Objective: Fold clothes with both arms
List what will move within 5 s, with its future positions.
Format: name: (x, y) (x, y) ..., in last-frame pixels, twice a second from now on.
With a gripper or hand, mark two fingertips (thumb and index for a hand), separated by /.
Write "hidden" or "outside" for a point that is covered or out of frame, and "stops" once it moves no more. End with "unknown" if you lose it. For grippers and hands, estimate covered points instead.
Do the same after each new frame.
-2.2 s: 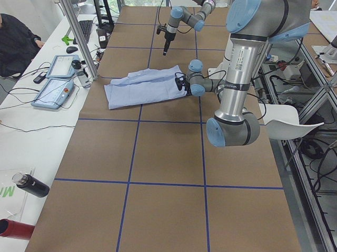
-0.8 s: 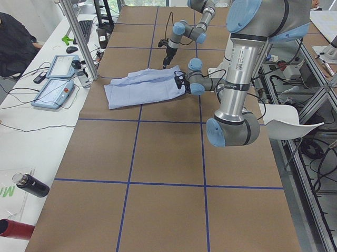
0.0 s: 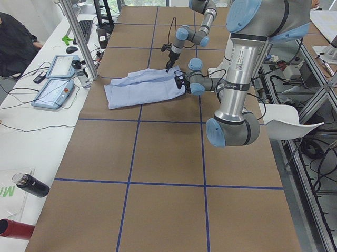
light blue shirt: (146, 88) (146, 88) (146, 88) (146, 88) (146, 88) (148, 86) (154, 82) (160, 79) (161, 78) (158, 79) (154, 80)
hand on the right: (39, 46)/(43, 45) (39, 46)/(43, 45) (39, 46)/(43, 46) (39, 47)/(42, 46) (38, 47)/(42, 47) (41, 46)/(44, 46) (48, 45)/(51, 46) (55, 44)/(59, 45) (58, 42)/(62, 43) stops
robot's left gripper: (186, 91)/(186, 91) (186, 91)/(186, 91) (186, 91)/(186, 90) (186, 91)/(186, 90) (186, 90)/(186, 90) (186, 90)/(186, 90) (187, 87)/(187, 87) (192, 73)/(192, 73) (188, 66)/(188, 66) (172, 69)/(172, 69) (158, 72)/(158, 71)
robot's right gripper: (167, 72)/(169, 69) (167, 72)/(169, 69) (167, 72)/(169, 69) (167, 72)/(169, 69) (166, 73)/(168, 71) (167, 72)/(167, 72) (168, 69)/(168, 69) (182, 57)/(182, 57) (186, 50)/(186, 50) (175, 53)/(175, 52) (161, 53)/(161, 53)

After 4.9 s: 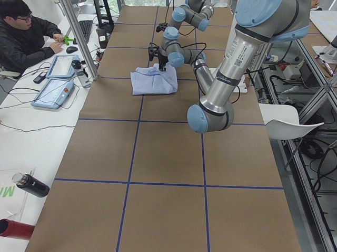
robot's left gripper: (159, 71)/(159, 71) (151, 78)/(151, 78) (148, 83)/(148, 83) (143, 85)/(143, 84) (137, 88)/(139, 79) (141, 90)/(145, 79) (132, 95)/(141, 86) (128, 129)/(139, 118) (141, 163)/(149, 147) (156, 174)/(161, 155) (159, 174)/(163, 155)
robot's right gripper: (163, 53)/(163, 53) (152, 57)/(152, 57) (144, 60)/(144, 60) (139, 62)/(141, 59) (135, 59)/(140, 53) (141, 53)/(144, 46) (149, 30)/(149, 24) (159, 11)/(157, 5) (171, 3)/outside (175, 2)/outside (176, 2)/outside

